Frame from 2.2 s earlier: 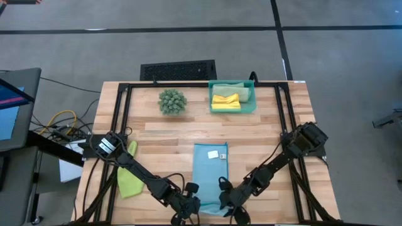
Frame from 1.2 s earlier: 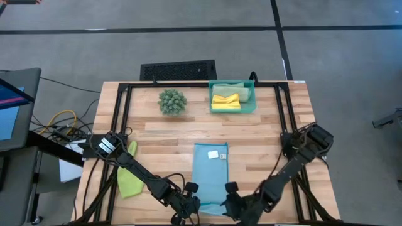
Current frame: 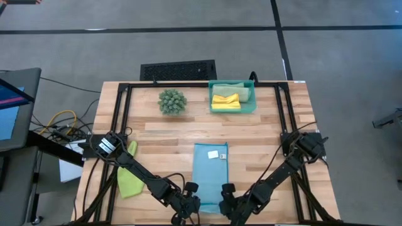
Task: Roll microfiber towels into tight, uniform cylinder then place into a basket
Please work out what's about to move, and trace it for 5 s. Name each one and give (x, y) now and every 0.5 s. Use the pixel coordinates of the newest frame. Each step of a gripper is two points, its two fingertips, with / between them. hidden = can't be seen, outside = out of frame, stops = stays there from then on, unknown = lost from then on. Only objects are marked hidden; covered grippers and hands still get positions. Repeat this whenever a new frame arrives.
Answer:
robot's left gripper: (195, 210)/(195, 211) (195, 207)/(194, 210) (205, 211)/(203, 215) (211, 206)/(209, 210) (214, 196)/(213, 201) (216, 201)/(214, 208) (210, 213)/(209, 216) (208, 213)/(207, 213) (206, 207)/(206, 208) (205, 202)/(205, 202) (201, 193)/(202, 198)
robot's right gripper: (222, 213)/(220, 205) (227, 214)/(226, 212) (227, 210)/(226, 209) (232, 198)/(232, 197) (230, 200)/(230, 199) (230, 201)/(229, 200) (230, 201)/(230, 201) (233, 203)/(232, 202) (228, 196)/(226, 189) (228, 206)/(224, 197) (221, 208)/(217, 196)

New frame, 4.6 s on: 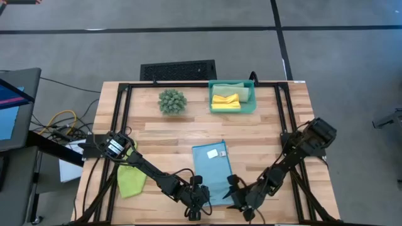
robot's left gripper: (206, 201)/(206, 201) (201, 194)/(201, 200) (206, 195)/(206, 202) (194, 191)/(195, 197) (201, 189)/(202, 195) (203, 181)/(205, 187) (205, 189)/(205, 195) (205, 194)/(204, 201) (206, 203)/(205, 210) (211, 204)/(209, 210) (217, 195)/(216, 201)
robot's right gripper: (227, 207)/(223, 198) (219, 207)/(215, 196) (218, 202)/(215, 191) (218, 201)/(215, 190) (218, 206)/(215, 195) (216, 205)/(214, 196) (215, 201)/(214, 197) (218, 206)/(217, 205) (222, 203)/(222, 202) (224, 195)/(224, 195) (223, 197)/(223, 197)

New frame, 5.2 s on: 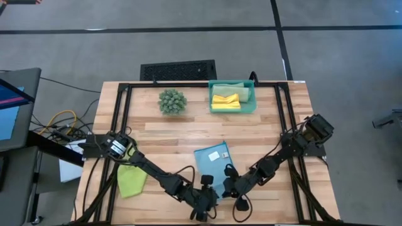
robot's left gripper: (218, 197)/(217, 204) (215, 199)/(214, 205) (213, 205)/(213, 207) (211, 206)/(211, 207) (211, 205)/(211, 206) (208, 206)/(208, 207) (208, 207)/(208, 207) (206, 200)/(206, 203) (205, 195)/(205, 202) (204, 191)/(204, 197) (204, 189)/(204, 190)
robot's right gripper: (223, 197)/(223, 197) (223, 197)/(223, 197) (222, 199)/(221, 196) (235, 200)/(231, 192) (235, 199)/(232, 192) (236, 205)/(235, 204) (236, 204)/(235, 203) (232, 199)/(232, 197) (231, 196)/(230, 192) (233, 196)/(232, 192) (239, 195)/(238, 190)

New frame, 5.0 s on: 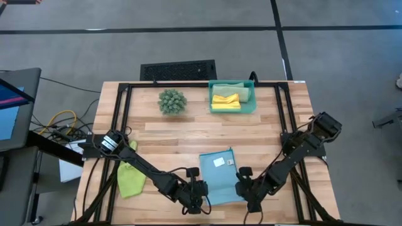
robot's left gripper: (204, 189)/(204, 190) (208, 193)/(208, 193) (206, 193)/(206, 193) (206, 195)/(206, 195) (205, 197)/(205, 197) (207, 194)/(207, 194) (208, 193)/(208, 193) (207, 192)/(207, 192) (208, 192)/(208, 192) (207, 189)/(207, 189) (203, 183)/(203, 183)
robot's right gripper: (239, 195)/(238, 190) (234, 193)/(233, 189) (239, 194)/(238, 191) (237, 191)/(237, 191) (238, 191)/(238, 190) (237, 192)/(237, 192) (238, 191)/(238, 190) (240, 193)/(239, 192) (231, 192)/(230, 185) (234, 193)/(234, 189) (236, 193)/(236, 192)

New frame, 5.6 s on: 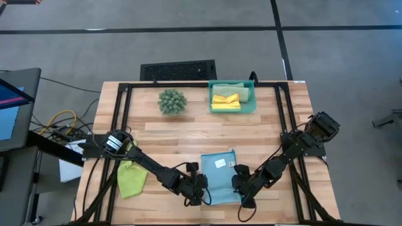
robot's left gripper: (203, 183)/(203, 183) (207, 183)/(207, 183) (205, 189)/(205, 189) (205, 188)/(205, 188) (209, 190)/(209, 190) (209, 189)/(209, 189) (214, 192)/(214, 192) (217, 189)/(217, 189) (217, 189)/(217, 189) (214, 192)/(214, 192) (214, 196)/(214, 196)
robot's right gripper: (234, 192)/(234, 190) (234, 193)/(234, 187) (237, 190)/(237, 187) (239, 188)/(239, 188) (239, 186)/(239, 185) (230, 202)/(229, 197) (226, 209)/(222, 200) (223, 202)/(221, 197) (223, 201)/(222, 198) (226, 206)/(226, 204) (226, 205)/(226, 204)

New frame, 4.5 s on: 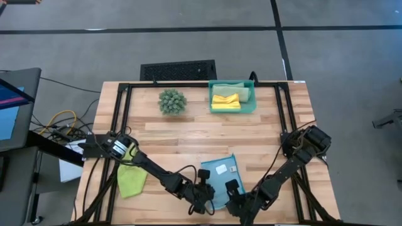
robot's left gripper: (214, 192)/(214, 192) (214, 196)/(214, 196) (211, 200)/(211, 200) (210, 203)/(210, 203) (208, 204)/(208, 204) (207, 203)/(207, 203) (213, 192)/(213, 192) (211, 191)/(211, 191) (210, 192)/(210, 192) (209, 186)/(209, 186) (206, 184)/(206, 184)
robot's right gripper: (226, 206)/(226, 204) (226, 205)/(226, 204) (227, 199)/(227, 198) (226, 199)/(226, 198) (224, 190)/(224, 189) (221, 190)/(221, 189) (220, 190)/(219, 187) (227, 188)/(227, 181) (232, 184)/(232, 184) stops

